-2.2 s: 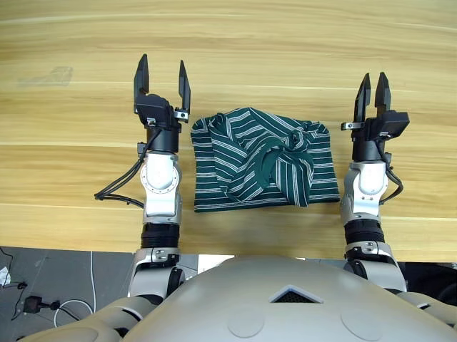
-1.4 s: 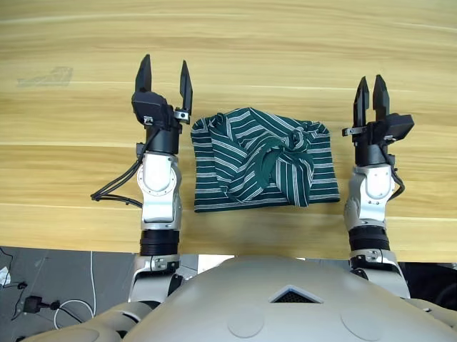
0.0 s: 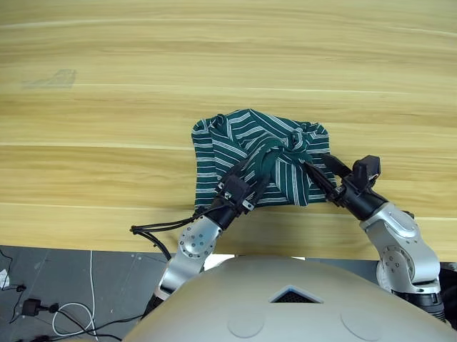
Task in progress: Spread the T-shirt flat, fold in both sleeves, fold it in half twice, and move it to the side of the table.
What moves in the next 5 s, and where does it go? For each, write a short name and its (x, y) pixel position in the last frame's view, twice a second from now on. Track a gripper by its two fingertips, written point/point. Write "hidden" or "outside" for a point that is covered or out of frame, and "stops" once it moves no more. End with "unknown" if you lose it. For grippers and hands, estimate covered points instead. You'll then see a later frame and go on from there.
green striped T-shirt: (264, 161) (264, 161) (264, 161) (264, 158) (264, 156) (264, 149) (263, 141) (263, 132) (253, 59) (263, 37) (260, 78)
left gripper: (247, 159)/(271, 174) (251, 170)/(276, 187) (251, 175)/(271, 192) (252, 172)/(273, 188) (253, 170)/(268, 184) (239, 142)/(250, 155) (221, 108)/(229, 119) (204, 73)/(208, 83) outside (207, 0)/(213, 0) (209, 104)/(212, 108)
right gripper: (303, 162)/(321, 154) (298, 166)/(314, 157) (299, 166)/(314, 159) (303, 161)/(309, 158) (295, 164)/(299, 161) (304, 143)/(307, 140) (317, 115)/(321, 111) (331, 88)/(335, 83) outside (355, 0)/(361, 0) (320, 89)/(322, 84)

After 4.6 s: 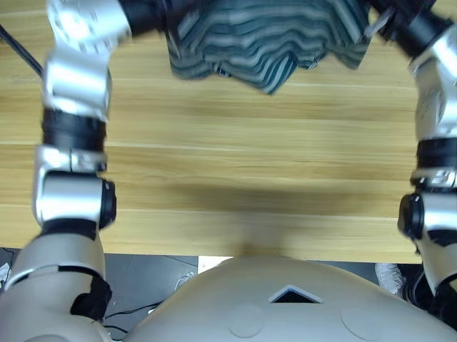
green striped T-shirt: (266, 36) (258, 88) (254, 127) (254, 132) (254, 131) (251, 133) (246, 135) (251, 137) (251, 152) (248, 159) (246, 158)
left gripper: (207, 0)/(213, 0) (210, 130)/(211, 135) (220, 177)/(218, 182) (206, 160)/(212, 195) (198, 128)/(207, 155) (186, 114)/(197, 135) (178, 122)/(190, 142) (182, 126)/(191, 146) (181, 130)/(191, 151) (192, 121)/(201, 142) (209, 101)/(216, 122)
right gripper: (355, 0)/(361, 0) (311, 111)/(313, 105) (276, 195)/(277, 189) (296, 190)/(298, 167) (311, 150)/(318, 131) (319, 127)/(328, 109) (308, 135)/(317, 116) (312, 152)/(318, 134) (310, 178)/(314, 159) (296, 168)/(300, 148) (287, 129)/(292, 109)

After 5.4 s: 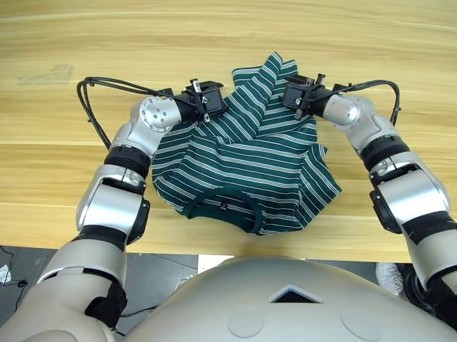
green striped T-shirt: (245, 157) (248, 150) (251, 143) (248, 140) (244, 138) (245, 136) (253, 133) (261, 130) (266, 128) stops
left gripper: (223, 85)/(228, 107) (211, 82)/(219, 104) (199, 81)/(209, 101) (125, 50)/(155, 62) (50, 19)/(101, 23) (14, 0)/(74, 2) (34, 0)/(88, 7) (55, 0)/(102, 12) (73, 22)/(115, 37) (131, 123)/(151, 122) (162, 154)/(169, 151)
right gripper: (279, 98)/(285, 78) (295, 95)/(303, 74) (313, 93)/(325, 72) (302, 124)/(310, 104) (292, 156)/(296, 136) (289, 174)/(291, 154) (299, 169)/(300, 150) (308, 165)/(309, 146) (313, 152)/(316, 128) outside outside

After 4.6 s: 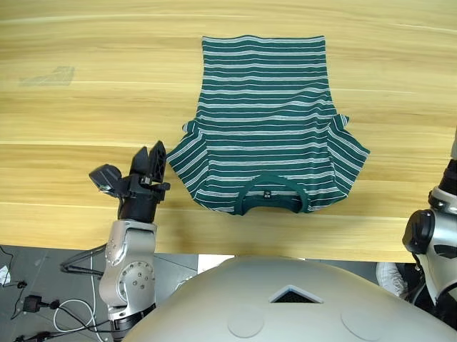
left gripper: (145, 146)/(160, 140) (166, 156)/(172, 153) (172, 157)/(175, 155) (170, 152)/(173, 149) (191, 142)/(195, 141) (213, 151)/(216, 151) (233, 161)/(237, 164) (175, 129)/(188, 133) (120, 103)/(141, 105) (136, 107)/(156, 110) (142, 109)/(161, 113)
right gripper: outside outside outside outside outside outside outside outside (385, 165)/(397, 162) (356, 157)/(367, 152) (354, 154)/(359, 151)

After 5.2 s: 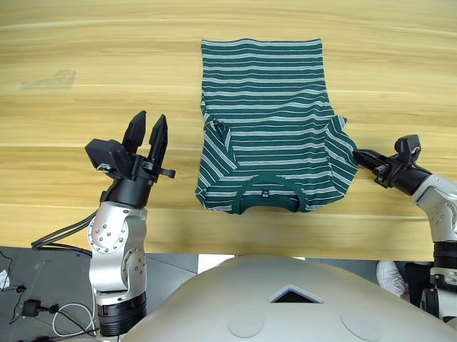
green striped T-shirt: (271, 127) (270, 126) (266, 126) (265, 126) (265, 126) (265, 126) (265, 126) (265, 126) (265, 126) (263, 129) (253, 144)
left gripper: (144, 110)/(164, 114) (148, 112)/(167, 115) (157, 115)/(176, 120) (161, 116)/(180, 122) (137, 100)/(159, 109) (120, 94)/(144, 115) (174, 167)/(171, 182) (202, 175)/(197, 187) (209, 182)/(204, 190) (202, 188)/(200, 191) (181, 199)/(179, 204)
right gripper: (353, 153)/(356, 150) (352, 144)/(355, 141) (326, 149)/(329, 146) (305, 163)/(308, 159) (303, 172)/(310, 161) (359, 115)/(377, 94) (353, 172)/(357, 147) (333, 193)/(331, 169) (329, 194)/(325, 176) (329, 188)/(328, 183) (338, 188)/(335, 183)

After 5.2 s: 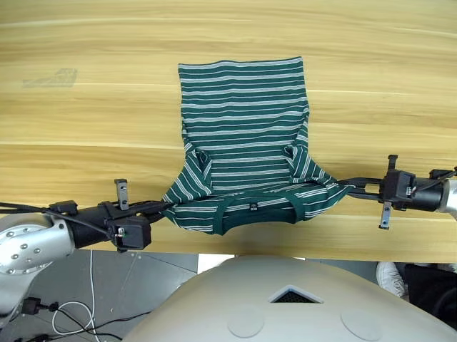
green striped T-shirt: (249, 150) (241, 141) (237, 114) (235, 108) (235, 106) (234, 105) (252, 108) (269, 114) (264, 129) (269, 124) (294, 108)
left gripper: (172, 204)/(170, 209) (159, 170)/(158, 175) (165, 91)/(163, 96) (158, 76)/(162, 90) (119, 30)/(149, 57) (45, 0)/(117, 8) (50, 0)/(127, 0) (76, 0)/(152, 0) (95, 0)/(184, 0) (85, 0)/(173, 0) (107, 0)/(192, 1)
right gripper: (341, 189)/(338, 183) (336, 146)/(332, 139) (310, 82)/(309, 76) (300, 81)/(304, 67) (304, 64)/(317, 43) (271, 59)/(281, 35) (282, 87)/(287, 63) (295, 132)/(296, 110) (253, 190)/(249, 167) (256, 92)/(262, 66) (283, 83)/(297, 61)

